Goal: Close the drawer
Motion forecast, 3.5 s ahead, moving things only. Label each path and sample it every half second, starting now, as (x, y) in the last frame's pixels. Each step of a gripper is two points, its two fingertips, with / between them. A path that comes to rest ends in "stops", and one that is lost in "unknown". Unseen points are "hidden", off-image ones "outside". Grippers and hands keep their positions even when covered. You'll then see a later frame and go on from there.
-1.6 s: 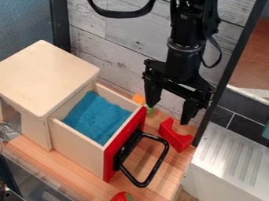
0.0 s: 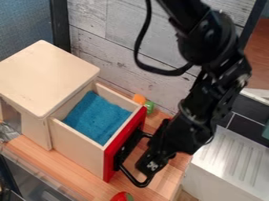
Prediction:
red-fronted wooden drawer: (101, 131) (101, 131) (96, 128) (84, 122) (71, 115) (59, 108) (51, 103) (50, 102)
black robot gripper: (138, 167)/(150, 144) (131, 170)/(140, 142) (120, 169)/(127, 139) (106, 162)/(111, 135) (92, 155)/(94, 132) (78, 147)/(78, 126) (68, 142)/(67, 122) (78, 157)/(75, 132)

